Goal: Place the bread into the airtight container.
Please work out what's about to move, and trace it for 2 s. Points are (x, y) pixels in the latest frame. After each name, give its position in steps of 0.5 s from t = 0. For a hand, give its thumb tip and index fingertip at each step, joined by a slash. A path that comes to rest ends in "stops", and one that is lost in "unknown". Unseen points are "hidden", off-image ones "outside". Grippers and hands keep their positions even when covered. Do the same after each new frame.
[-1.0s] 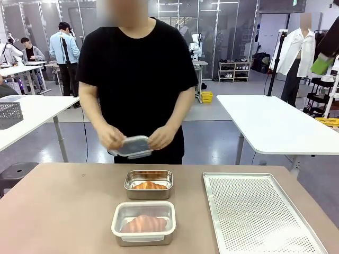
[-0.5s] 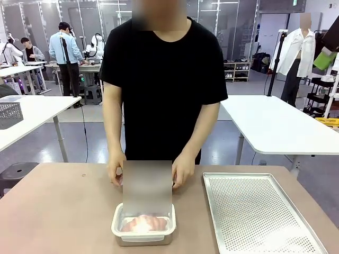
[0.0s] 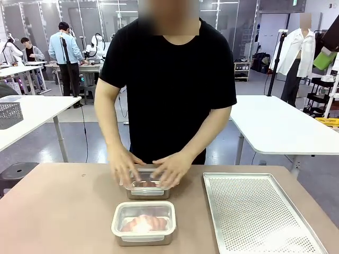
human hand on the left: (145, 164)/(139, 180) (151, 166)/(148, 186) (140, 180)/(135, 195) (132, 165)/(130, 174) (125, 156)/(122, 161)
human hand on the right: (153, 162)/(151, 177) (152, 164)/(143, 180) (158, 181)/(154, 192) (191, 164)/(193, 168) (202, 149)/(205, 150)

